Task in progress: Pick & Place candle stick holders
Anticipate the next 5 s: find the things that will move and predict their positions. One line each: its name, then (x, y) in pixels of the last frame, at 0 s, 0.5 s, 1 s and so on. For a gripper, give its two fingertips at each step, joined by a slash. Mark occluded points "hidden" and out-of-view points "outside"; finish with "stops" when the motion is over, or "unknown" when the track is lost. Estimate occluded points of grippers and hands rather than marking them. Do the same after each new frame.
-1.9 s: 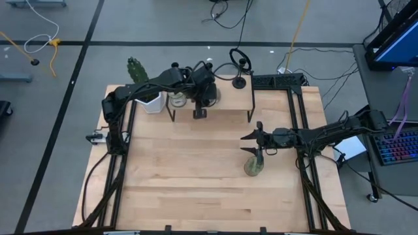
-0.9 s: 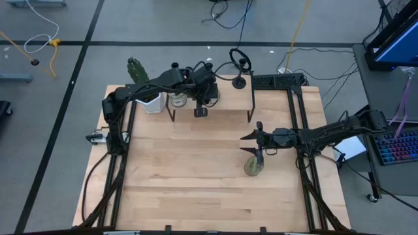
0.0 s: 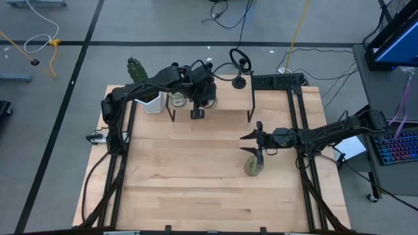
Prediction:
glass jar with beige candle: (253, 166) (253, 166) (253, 166) (253, 166) (253, 166) (251, 162) (246, 151) (241, 141) (243, 114) (242, 96) (241, 96)
robot's left gripper: (208, 102)/(208, 102) (209, 100)/(209, 101) (209, 98)/(209, 99) (204, 93)/(204, 95) (172, 95)/(172, 97) (175, 111)/(175, 113) (178, 115)/(178, 116) (179, 114)/(178, 115) (181, 113)/(180, 114) (184, 109)/(184, 110) (184, 108)/(184, 110)
robot's right gripper: (240, 147)/(240, 139) (240, 147)/(240, 138) (240, 147)/(240, 138) (240, 145)/(241, 136) (233, 151)/(233, 144) (251, 169)/(252, 161) (256, 174)/(256, 167) (251, 170)/(251, 170) (236, 106)/(236, 106) (239, 99)/(239, 99) (238, 99)/(238, 97)

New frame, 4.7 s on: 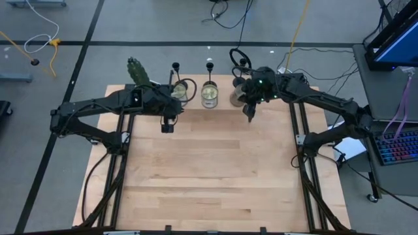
robot's left gripper: (184, 108)/(184, 110) (183, 107)/(183, 108) (157, 97)/(158, 98) (151, 109)/(151, 110) (158, 117)/(159, 118) (161, 121)/(161, 122) stops
robot's right gripper: (238, 99)/(239, 99) (236, 98)/(238, 94) (246, 105)/(246, 101) (257, 120)/(257, 117) (264, 125)/(264, 123) (263, 128)/(264, 126) stops

